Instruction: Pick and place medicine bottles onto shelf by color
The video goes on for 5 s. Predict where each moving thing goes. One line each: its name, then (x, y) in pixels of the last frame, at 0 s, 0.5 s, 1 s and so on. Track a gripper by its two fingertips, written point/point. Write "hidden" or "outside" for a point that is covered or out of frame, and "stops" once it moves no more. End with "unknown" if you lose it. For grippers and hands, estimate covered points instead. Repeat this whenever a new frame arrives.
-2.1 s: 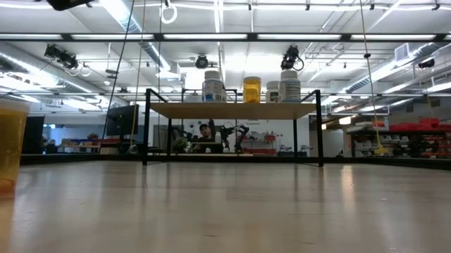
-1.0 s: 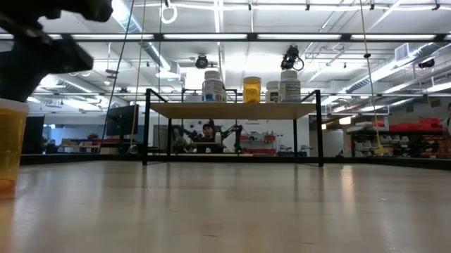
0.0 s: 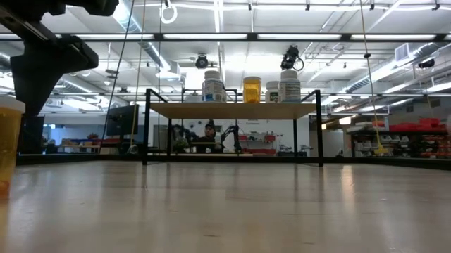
amber pill bottle with white cap: (3, 148) (2, 148) (2, 148) (1, 141) (32, 105) (138, 67) (166, 67) (175, 75) (178, 86) (181, 91) (181, 92)
robot's left gripper: (26, 117)/outside (19, 135)/outside (19, 133)/outside outside (44, 97)/outside (154, 61)/(146, 46) (175, 59)/(176, 52) (177, 71)/(182, 68) (178, 84)/(185, 82) (178, 89)/(185, 87) (180, 88)/(187, 86)

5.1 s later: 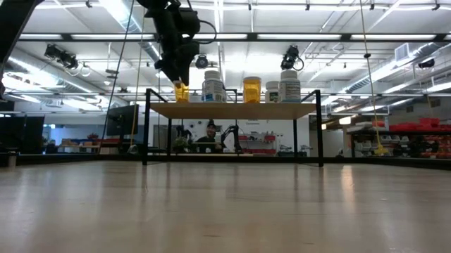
robot's left gripper: (180, 88)/(187, 86) (180, 88)/(188, 85) (182, 93)/(189, 91) (180, 94)/(188, 91) (180, 94)/(189, 91) (178, 93)/(187, 92) (182, 62)/(191, 58) (228, 11)/outside outside outside outside

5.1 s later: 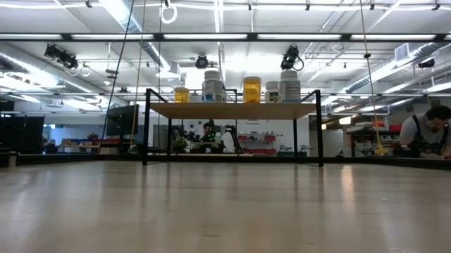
pink medicine bottle: hidden hidden hidden hidden hidden (276, 78) (223, 102) (220, 121) (216, 140) (214, 148) (214, 148)
robot's right gripper: outside outside outside outside outside (251, 50)/(261, 66) (223, 95)/(232, 102) (210, 123)/(221, 129) (208, 123)/(220, 129) (222, 73)/(236, 90) outside/(296, 6)

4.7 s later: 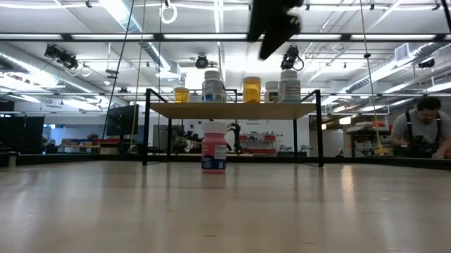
pink medicine bottle: (214, 148) (214, 148) (214, 148) (214, 148) (214, 148) (214, 148) (214, 148) (214, 148) (212, 147) (199, 120) (184, 88)
robot's left gripper: outside (178, 8)/outside (215, 73)/(214, 55) (215, 111)/(217, 101) (215, 122)/(218, 116) (218, 128)/(223, 123) (216, 130)/(221, 125) (216, 134)/(221, 129) (217, 133)/(220, 130) (196, 119)/(199, 115) (189, 60)/(194, 51)
robot's right gripper: (249, 43)/(259, 61) outside outside outside outside stops

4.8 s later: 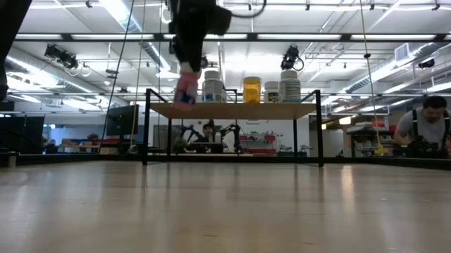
pink medicine bottle: (187, 86) (179, 91) (172, 96) (175, 97) (178, 98) (177, 98) (174, 97) (172, 97) (171, 96) (170, 80) (170, 60)
robot's left gripper: (191, 81)/(194, 76) (180, 51)/(184, 44) (181, 68)/(186, 63) (172, 69)/(174, 66) (183, 70)/(180, 68) (186, 87)/(180, 85) (185, 96)/(178, 93) (183, 98)/(176, 95) (175, 105)/(170, 103) (173, 102)/(169, 99) (176, 70)/(173, 67)

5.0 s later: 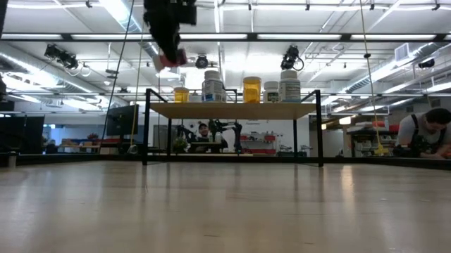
pink medicine bottle: (170, 60) (197, 6) hidden hidden hidden hidden hidden hidden hidden hidden hidden
robot's left gripper: (176, 70)/(173, 67) (206, 15)/(208, 7) outside outside outside outside outside outside outside outside outside

